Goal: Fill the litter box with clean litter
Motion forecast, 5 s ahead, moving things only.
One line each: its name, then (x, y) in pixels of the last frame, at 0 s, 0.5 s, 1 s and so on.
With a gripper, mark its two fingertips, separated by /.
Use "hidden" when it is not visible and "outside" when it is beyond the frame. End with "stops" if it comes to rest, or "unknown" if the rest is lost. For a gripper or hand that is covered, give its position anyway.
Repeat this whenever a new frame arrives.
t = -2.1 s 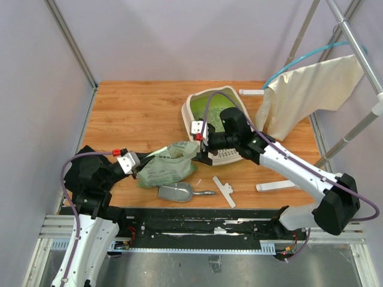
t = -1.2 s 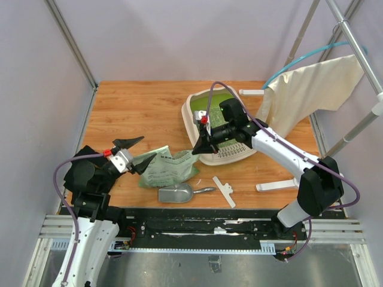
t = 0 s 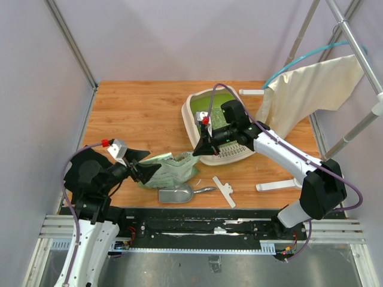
green litter bag: (169, 169) (168, 165) (169, 163) (168, 161) (168, 158) stops
robot's left gripper: (150, 153)/(161, 163) (153, 155)/(154, 155) (156, 153)/(156, 153) (152, 139)/(152, 140) (145, 136)/(158, 149) (144, 143)/(156, 152) (134, 145)/(150, 153) (140, 149)/(146, 151) (146, 152)/(147, 152) (145, 153)/(145, 153) (144, 150)/(144, 150)
robot's right gripper: (193, 154)/(193, 154) (193, 159)/(192, 150) (188, 157)/(186, 144) (191, 147)/(191, 146) (193, 150)/(193, 149) (193, 150)/(193, 150) (193, 150)/(193, 149) (195, 148)/(195, 148) (195, 153)/(194, 143) (190, 161)/(188, 143) (191, 146)/(191, 146)

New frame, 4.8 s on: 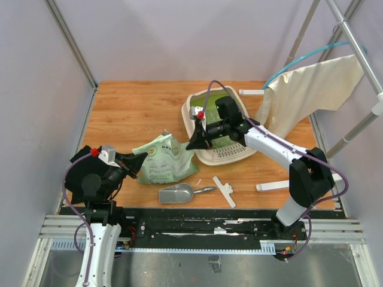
robot's left gripper: (146, 151)/(146, 151) (145, 143)/(145, 143) (149, 139)/(149, 139) (149, 140)/(149, 140) (148, 139)/(149, 140) (145, 137)/(157, 151) (150, 141)/(154, 146) (151, 147)/(151, 147) stops
robot's right gripper: (186, 148)/(186, 147) (202, 145)/(202, 144) (197, 142)/(201, 126) (175, 148)/(177, 125) (160, 141)/(160, 139) (158, 143)/(158, 142) (156, 146)/(156, 145) (175, 142)/(177, 123) (191, 157)/(190, 135) (190, 141)/(190, 141) (199, 142)/(200, 140)

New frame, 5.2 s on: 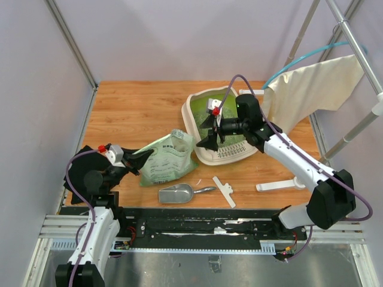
robot's left gripper: (152, 148)/(152, 148) (153, 149)/(153, 149) (142, 135)/(157, 151) (137, 123)/(153, 143) (147, 134)/(157, 146) (155, 140)/(161, 147) (161, 147)/(164, 151) (162, 153)/(162, 153) (162, 155)/(162, 156) (160, 156)/(160, 156) (157, 157)/(157, 157)
robot's right gripper: (196, 145)/(199, 128) (168, 145)/(166, 125) (165, 144)/(164, 143) (165, 143)/(164, 143) (166, 144)/(166, 143) (167, 144)/(167, 144) (167, 146)/(167, 145) (192, 150)/(190, 127) (197, 162)/(192, 139) (189, 151)/(189, 150) (197, 150)/(197, 149)

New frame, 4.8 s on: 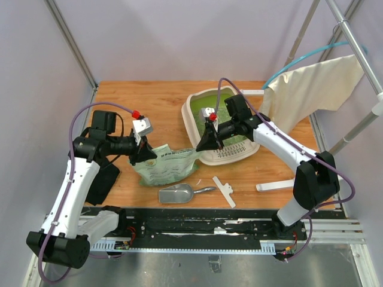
robot's left gripper: (157, 155)/(157, 156) (158, 158)/(158, 159) (157, 158)/(157, 158) (156, 157)/(156, 157) (154, 149)/(159, 161) (162, 160)/(162, 164) (163, 157)/(163, 158) (158, 155)/(159, 157) (153, 139)/(162, 157) (131, 130)/(150, 136) (135, 149)/(151, 149)
robot's right gripper: (196, 150)/(196, 149) (195, 161)/(190, 142) (178, 168)/(173, 146) (174, 164)/(172, 157) (176, 168)/(176, 167) (178, 161)/(178, 160) (178, 164)/(173, 154) (173, 163)/(173, 162) (174, 165)/(174, 165) (175, 160)/(175, 159) (176, 156)/(176, 156)

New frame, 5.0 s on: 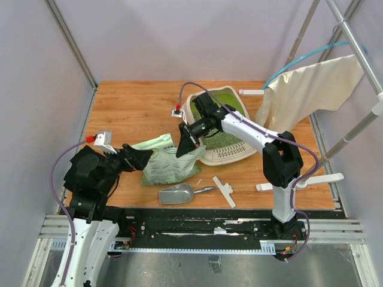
robot's left gripper: (136, 149)/(152, 149) (150, 149)/(162, 152) (157, 153)/(158, 154) (158, 157)/(158, 157) (158, 156)/(158, 156) (155, 151)/(155, 151) (139, 140)/(152, 146) (134, 143)/(148, 142) (149, 152)/(154, 151) stops
robot's right gripper: (176, 156)/(176, 156) (176, 156)/(176, 156) (177, 158)/(176, 157) (172, 154)/(171, 148) (169, 160)/(168, 160) (170, 156)/(170, 156) (172, 156)/(172, 156) (171, 154)/(171, 155) (171, 154)/(171, 154) (168, 152)/(169, 152) (159, 151)/(159, 151)

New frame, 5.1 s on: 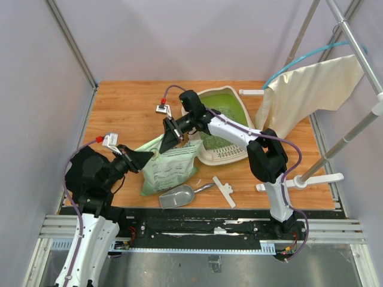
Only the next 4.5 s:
robot's left gripper: (152, 151)/(152, 151) (150, 148)/(151, 148) (142, 145)/(144, 145) (140, 146)/(142, 146) (140, 148)/(142, 148) (140, 149)/(142, 149) (140, 149)/(141, 149) (125, 149)/(141, 146) (133, 135)/(151, 142) (154, 126)/(168, 143)
robot's right gripper: (160, 153)/(160, 153) (163, 153)/(163, 153) (164, 147)/(165, 148) (181, 147)/(183, 146) (191, 158)/(191, 148) (185, 151)/(185, 144) (185, 152)/(185, 152) (188, 157)/(188, 157) stops

